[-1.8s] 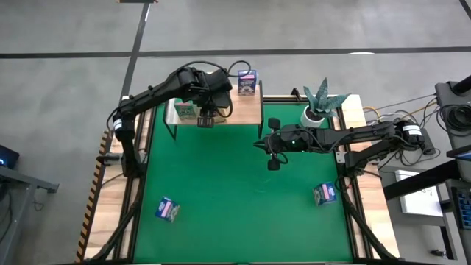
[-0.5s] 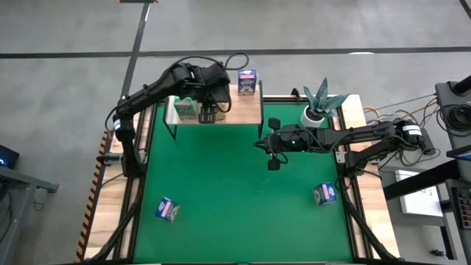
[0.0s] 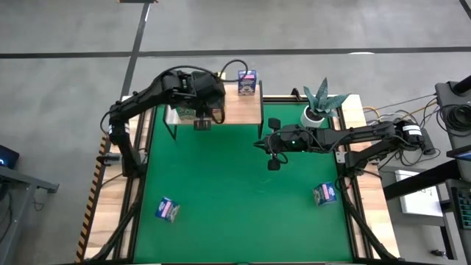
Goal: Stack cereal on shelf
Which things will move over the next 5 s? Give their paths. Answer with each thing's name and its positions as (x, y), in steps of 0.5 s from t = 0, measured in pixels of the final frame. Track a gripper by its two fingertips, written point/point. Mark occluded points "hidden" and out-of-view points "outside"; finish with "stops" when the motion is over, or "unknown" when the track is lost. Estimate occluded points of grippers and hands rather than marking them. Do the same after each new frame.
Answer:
robot's left gripper: (211, 101)/(211, 108) (206, 103)/(206, 104) (206, 102)/(206, 102) (207, 102)/(207, 102) (207, 111)/(207, 111) (213, 149)/(213, 149) (210, 158)/(210, 158) stops
robot's right gripper: (253, 144)/(253, 144) (253, 145)/(253, 145) (253, 145)/(253, 145) (253, 145)/(253, 145) (253, 145)/(253, 145) (253, 145)/(253, 145) (261, 171)/(261, 171) (311, 179)/(311, 179) (324, 187)/(326, 186) (326, 198)/(338, 192) (326, 199)/(338, 193)

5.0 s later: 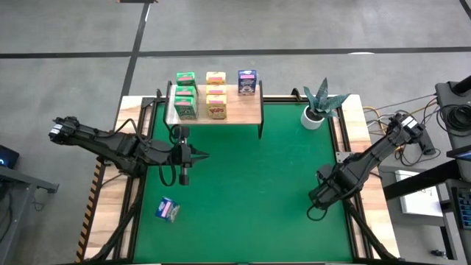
blue cereal box: hidden hidden (310, 191) (286, 180) (265, 148) (256, 120) (249, 104) (247, 95) stops
robot's right gripper: (326, 199)/(338, 193) (327, 199)/(334, 195) (321, 198)/(327, 195) (295, 192)/(299, 187) (276, 155)/(279, 149) (261, 122)/(263, 116) (254, 107)/(255, 100) (253, 102)/(254, 96) (252, 103)/(253, 91) (254, 99)/(255, 87) (253, 95)/(256, 84)

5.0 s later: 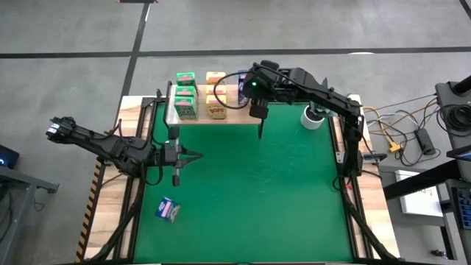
robot's left gripper: (203, 155)/(203, 155) (203, 155)/(203, 155) (203, 155)/(203, 155) (203, 155)/(203, 155) (203, 155)/(203, 155) (203, 156)/(203, 156) (203, 155)/(203, 155) (203, 155)/(203, 155) (204, 157)/(204, 157) (203, 160)/(203, 160) (201, 175)/(201, 175)
robot's right gripper: (253, 95)/(256, 84) (254, 103)/(254, 103) (255, 96)/(255, 96) (255, 95)/(255, 95) (257, 96)/(257, 96) (265, 93)/(265, 93) (259, 90)/(259, 90) (260, 91)/(260, 90) (253, 119)/(253, 118) (238, 146)/(238, 145) (232, 156)/(232, 156)

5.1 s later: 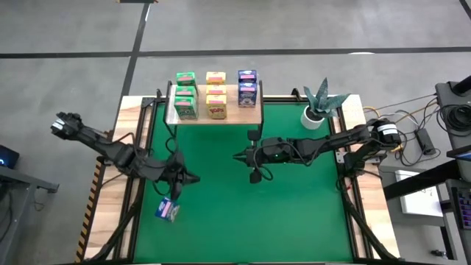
blue cereal box: (168, 210) (168, 210) hidden hidden hidden hidden hidden hidden (197, 202) (207, 187) (222, 166)
robot's left gripper: (200, 180)/(200, 180) (193, 197)/(193, 197) (167, 202)/(170, 204) (160, 204)/(171, 212) (158, 204)/(169, 211) (159, 203)/(170, 209) (160, 204)/(170, 210) (162, 205)/(169, 210) (176, 204)/(181, 211) (200, 182)/(203, 191) (216, 159)/(216, 168)
robot's right gripper: (232, 156)/(232, 156) (232, 156)/(232, 156) (232, 157)/(232, 157) (232, 159)/(232, 159) (233, 160)/(233, 160) (233, 160)/(233, 160) (233, 160)/(233, 160) (234, 161)/(234, 160) (243, 159)/(243, 159) (252, 157)/(252, 157) (255, 155)/(255, 155)

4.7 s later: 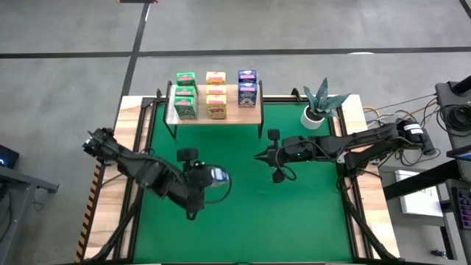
blue cereal box: (214, 176) (227, 160) (238, 144) (242, 131) (245, 119) (247, 111) stops
robot's left gripper: (207, 172)/(208, 181) (221, 153)/(221, 162) (232, 137)/(231, 147) (238, 118)/(238, 127) (242, 109)/(242, 118) (243, 106)/(243, 114) (242, 104)/(242, 112) (243, 104)/(243, 112) (243, 101)/(244, 113) (242, 101)/(243, 113) (237, 106)/(238, 118)
robot's right gripper: (253, 157)/(253, 157) (258, 154)/(258, 154) (267, 155)/(267, 155) (277, 152)/(277, 151) stops

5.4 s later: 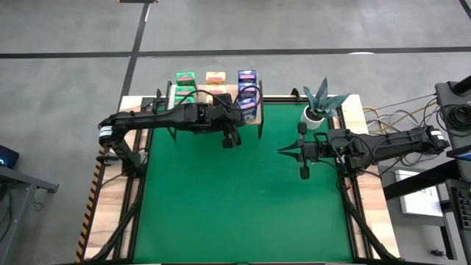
robot's left gripper: (239, 119)/(239, 121) (241, 113)/(241, 113) (240, 110)/(240, 110) (232, 101)/(232, 101) (235, 103)/(235, 103) (236, 104)/(236, 104) (238, 104)/(238, 104) (237, 113)/(237, 113) (242, 118)/(242, 118) (242, 113)/(242, 113) (242, 111)/(242, 111)

